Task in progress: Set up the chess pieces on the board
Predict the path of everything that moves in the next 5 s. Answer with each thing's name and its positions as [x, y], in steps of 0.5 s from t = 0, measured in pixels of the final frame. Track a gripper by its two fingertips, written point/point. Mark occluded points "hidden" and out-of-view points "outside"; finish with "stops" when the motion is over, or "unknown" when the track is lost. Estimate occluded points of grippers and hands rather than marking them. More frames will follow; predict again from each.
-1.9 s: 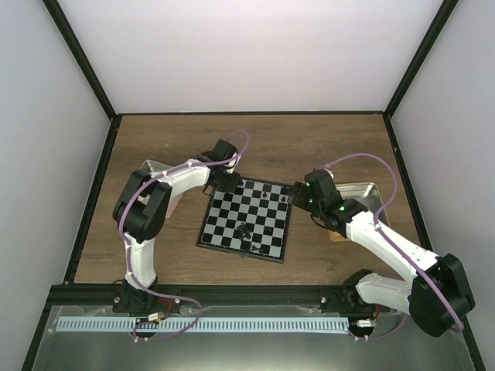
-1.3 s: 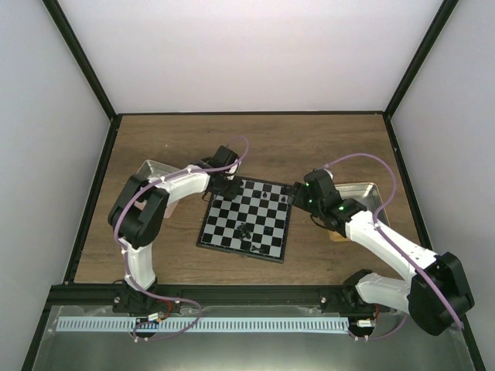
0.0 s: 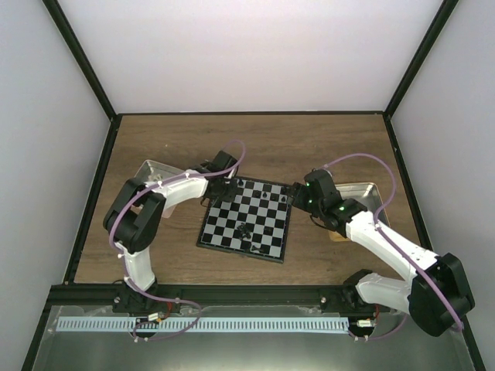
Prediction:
black chess piece: hidden hidden [259, 195] [259, 195] [259, 190] hidden hidden hidden hidden hidden [247, 190]
left gripper: [230, 197]/[227, 200] [238, 198]/[236, 202] [253, 196]/[252, 200] [259, 196]/[258, 199] [256, 188]/[253, 200] [219, 167]/[215, 178] [205, 163]/[202, 172] stops
right gripper: [287, 191]/[285, 199] [271, 190]/[270, 199] [262, 190]/[262, 196] [259, 191]/[259, 195] [259, 187]/[259, 190] [249, 189]/[251, 192] [244, 192]/[248, 194] [244, 192]/[248, 195] [242, 192]/[248, 195] [239, 192]/[246, 196] [242, 222]/[248, 227]

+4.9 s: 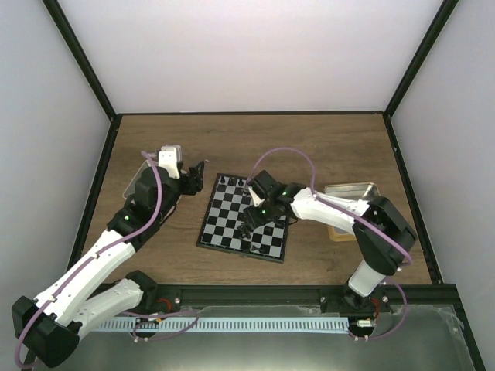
black chess piece: [243, 226] [243, 226] hidden hidden hidden [229, 198] [228, 199] [232, 196] [243, 199] [247, 200] hidden
left gripper: [204, 162]/[201, 171] [205, 161]/[202, 170] [206, 161]/[203, 170] [207, 163]/[204, 172] [219, 184]/[217, 193] [231, 203]/[230, 212] [231, 200]/[231, 210] [238, 197]/[238, 206] [247, 202]/[247, 209] [251, 204]/[251, 211] [238, 196]/[235, 203]
right gripper: [242, 221]/[248, 226] [241, 226]/[246, 230] [243, 225]/[247, 228] [243, 220]/[246, 223] [236, 206]/[238, 209] [229, 194]/[230, 197] [227, 194]/[228, 198] [231, 190]/[232, 195] [243, 194]/[244, 198] [247, 196]/[248, 200] [254, 183]/[256, 187]

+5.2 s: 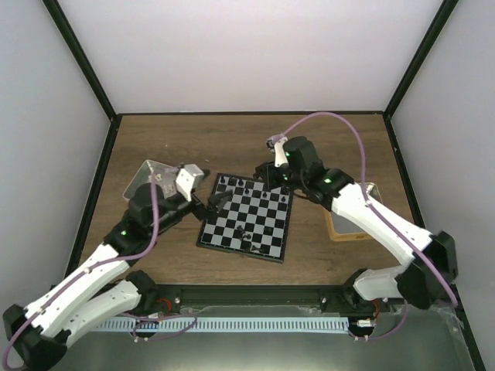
left gripper: [232, 192]/[227, 199] [203, 173]/[200, 183] [209, 177]/[206, 186] [212, 178]/[208, 188] [211, 178]/[208, 187] [211, 178]/[208, 187] [211, 178]/[208, 187] [212, 178]/[208, 187] [214, 179]/[210, 188] [220, 183]/[217, 192] [229, 213]/[227, 225]
right gripper: [258, 177]/[260, 180] [253, 184]/[256, 186] [249, 185]/[253, 187] [248, 184]/[252, 187] [247, 184]/[251, 186] [247, 183]/[251, 185] [248, 183]/[252, 185] [252, 185]/[256, 187] [253, 185]/[259, 187] [262, 183]/[268, 187] [272, 200]/[276, 206]

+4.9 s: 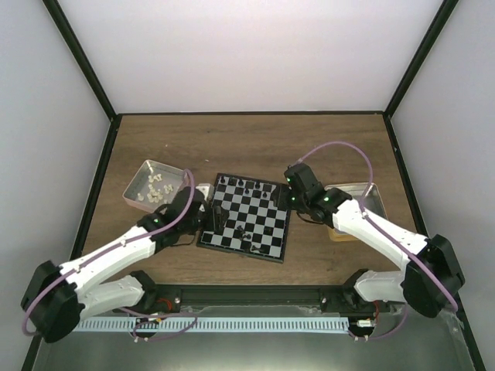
left gripper: [228, 212]/[226, 224] [238, 219]/[236, 229] [241, 221]/[239, 230] [238, 218]/[236, 228] [236, 214]/[234, 224] [243, 215]/[241, 224] [251, 217]/[249, 225] [253, 217]/[250, 224] [251, 216]/[248, 222] [243, 213]/[240, 219] [234, 210]/[230, 217]
right gripper: [274, 197]/[277, 203] [264, 220]/[268, 227] [256, 237]/[260, 244] [255, 245]/[259, 250] [254, 247]/[258, 250] [254, 242]/[257, 245] [254, 238]/[256, 241] [254, 235]/[256, 238] [254, 234]/[257, 237] [257, 224]/[260, 227] [261, 212]/[264, 214]

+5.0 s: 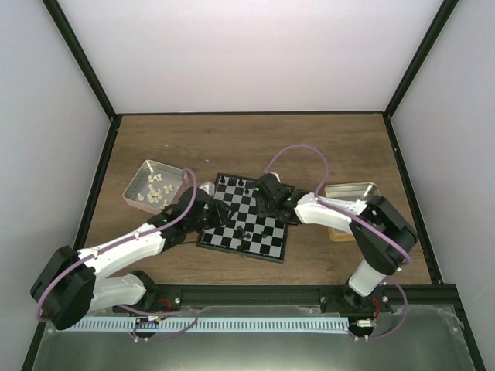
black chess piece: hidden hidden hidden hidden hidden [234, 204] [235, 198] [234, 193] [235, 194] [236, 195] [242, 200]
left gripper: [234, 210]/[230, 217] [234, 210]/[230, 217] [234, 210]/[230, 217] [233, 208]/[231, 215] [233, 203]/[232, 210] [233, 199]/[232, 206] [234, 195]/[233, 202] [235, 190]/[234, 198] [236, 191]/[234, 197] [236, 191]/[234, 197] [221, 191]/[220, 199]
right gripper: [261, 212]/[264, 214] [258, 209]/[261, 212] [256, 213]/[259, 215] [251, 211]/[253, 214] [241, 208]/[242, 211] [234, 204]/[234, 207] [235, 197]/[235, 200] [234, 191]/[234, 195] [234, 193]/[234, 196] [236, 195]/[236, 198] [242, 198]/[243, 202]

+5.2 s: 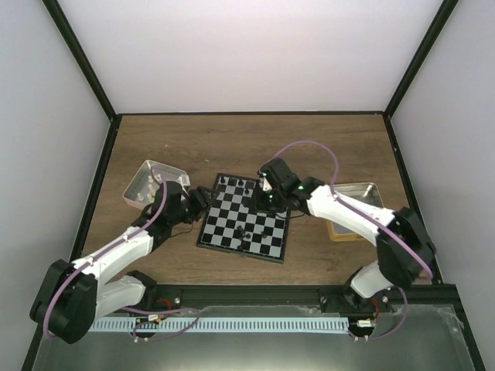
black chess piece: [244, 202] hidden hidden hidden hidden hidden hidden hidden hidden [249, 185] hidden
right gripper: [244, 199]/[245, 203] [252, 208]/[255, 210] [251, 207]/[254, 210] [248, 199]/[251, 201] [241, 178]/[245, 180] [245, 182]/[248, 184] [245, 182]/[249, 184] [245, 182]/[250, 184] [245, 181]/[251, 184] [244, 182]/[250, 185] [242, 223]/[248, 227]

